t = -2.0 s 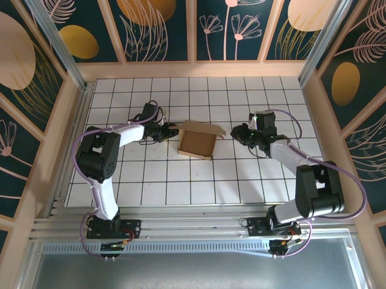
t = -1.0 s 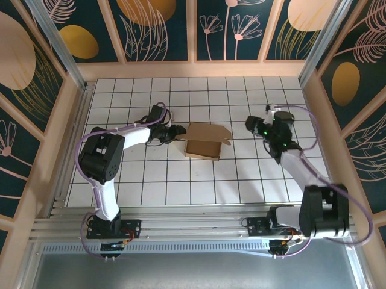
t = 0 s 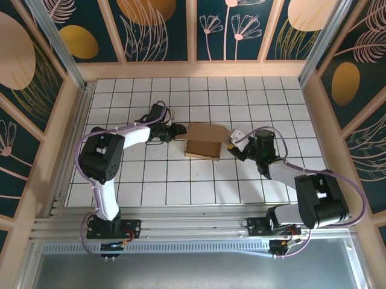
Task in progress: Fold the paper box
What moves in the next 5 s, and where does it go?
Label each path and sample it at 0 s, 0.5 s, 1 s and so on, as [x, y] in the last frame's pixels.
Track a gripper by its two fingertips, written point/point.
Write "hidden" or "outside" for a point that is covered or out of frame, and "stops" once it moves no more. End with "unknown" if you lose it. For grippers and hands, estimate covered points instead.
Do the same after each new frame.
brown cardboard box: [204, 141] [204, 140] [205, 140] [205, 141] [204, 138] [202, 130] stops
robot's left gripper: [179, 136]/[185, 134] [178, 140]/[185, 138] [178, 140]/[185, 138] [178, 141]/[184, 139] [178, 138]/[185, 136] [179, 137]/[185, 135] [179, 137]/[185, 135] [177, 138]/[184, 136] [175, 137]/[182, 135] [172, 140]/[180, 138] [168, 140]/[177, 138]
robot's right gripper: [228, 145]/[233, 139] [227, 139]/[231, 133] [230, 136]/[236, 129] [226, 132]/[229, 129] [223, 128]/[224, 128] [219, 120]/[219, 120] [215, 119]/[216, 119] [214, 122]/[214, 122] [214, 140]/[216, 140] [212, 146]/[217, 145] [212, 139]/[226, 138]

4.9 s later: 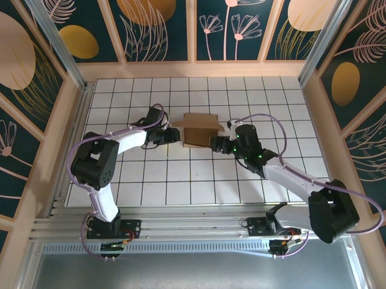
robot's left gripper: [169, 139]/[178, 137] [160, 127]/[169, 124] [171, 116]/[180, 113] [175, 135]/[183, 133] [173, 139]/[182, 137] [172, 129]/[182, 127] [182, 135]/[189, 133] [174, 131]/[186, 128] [170, 123]/[183, 120] [180, 129]/[193, 124] [185, 130]/[192, 124]
robot's right gripper: [212, 140]/[225, 138] [222, 114]/[233, 117] [219, 117]/[230, 122] [218, 131]/[228, 135] [216, 134]/[227, 136] [214, 124]/[226, 127] [216, 132]/[227, 134] [208, 138]/[219, 126] [222, 111]/[236, 110] [207, 126]/[219, 134] [208, 126]/[215, 133]

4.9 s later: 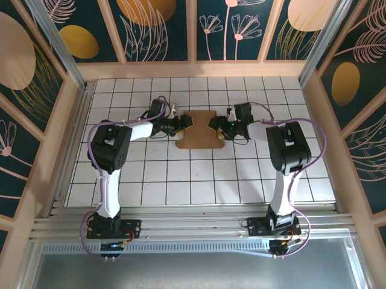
brown cardboard box: [200, 130] [200, 125] [196, 124] [191, 131] [193, 128] [194, 125] stops
robot's left gripper: [185, 130]/[194, 124] [186, 115]/[191, 110] [191, 106]/[198, 100] [189, 116]/[196, 110] [150, 117]/[159, 108] [141, 129]/[151, 119] [142, 126]/[153, 116] [146, 132]/[156, 122] [151, 133]/[160, 125] [158, 118]/[169, 113] [169, 110]/[181, 106]
robot's right gripper: [208, 126]/[216, 133] [209, 124]/[215, 130] [203, 128]/[210, 134] [206, 123]/[218, 123] [185, 155]/[198, 139] [195, 139]/[199, 132] [196, 133]/[196, 133] [195, 133]/[196, 132] [192, 143]/[196, 134] [211, 104]/[225, 105] [205, 124]/[217, 134]

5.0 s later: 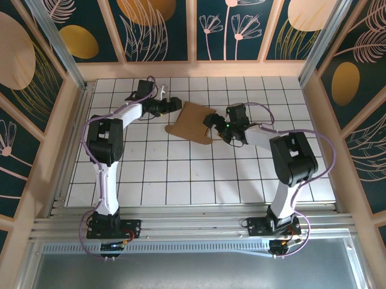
brown cardboard box: [193, 123] [197, 120] [200, 118] [203, 118] [205, 119] [205, 120] [205, 120] [204, 121] [203, 120] [202, 118] [203, 113]
robot's left gripper: [169, 111]/[182, 106] [182, 120]/[192, 115] [187, 111]/[191, 106] [204, 102]/[207, 98] [199, 108]/[204, 104] [193, 96]/[205, 92] [197, 100]/[213, 99] [199, 101]/[216, 102] [193, 107]/[210, 110] [195, 111]/[204, 109] [188, 107]/[194, 98]
robot's right gripper: [205, 123]/[217, 134] [206, 124]/[212, 130] [211, 124]/[215, 130] [208, 126]/[214, 134] [216, 122]/[225, 128] [214, 100]/[228, 109] [225, 105]/[239, 115] [226, 109]/[240, 118] [226, 111]/[241, 120] [222, 115]/[240, 115] [199, 136]/[214, 118]

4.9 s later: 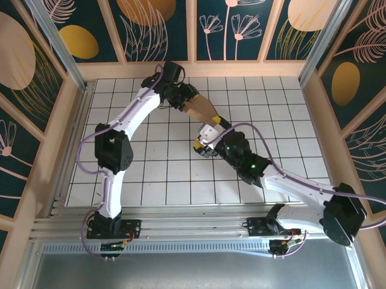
brown cardboard box: [203, 112] [203, 117] [200, 114] [197, 116] [208, 138] [208, 139] stops
robot's left gripper: [189, 105]/[196, 97] [190, 115]/[195, 105] [190, 113]/[194, 103] [166, 96]/[176, 77] [129, 87]/[148, 83] [129, 97]/[149, 94] [133, 98]/[152, 95] [153, 105]/[169, 106] [169, 123]/[185, 129] [177, 126]/[194, 133] [181, 131]/[195, 135]
robot's right gripper: [197, 140]/[213, 120] [201, 128]/[216, 110] [200, 121]/[206, 109] [203, 117]/[206, 108] [209, 148]/[208, 138] [207, 152]/[206, 134] [202, 145]/[202, 122] [241, 107]/[257, 105] [224, 134]/[238, 130] [221, 135]/[235, 132] [219, 135]/[232, 133]

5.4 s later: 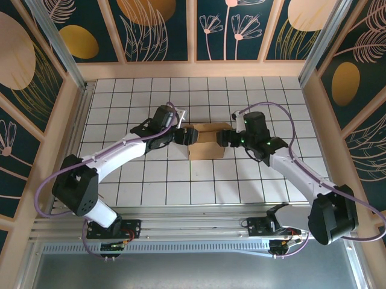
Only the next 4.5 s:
robot's left gripper: [181, 131]/[196, 134] [175, 122]/[190, 127] [177, 132]/[186, 135] [181, 132]/[188, 134] [185, 132]/[187, 132] stops
robot's right gripper: [218, 135]/[234, 133] [230, 124]/[242, 121] [227, 130]/[233, 128] [224, 129]/[227, 128] [226, 126]/[227, 126] [227, 131]/[228, 131] [226, 132]/[226, 132] stops

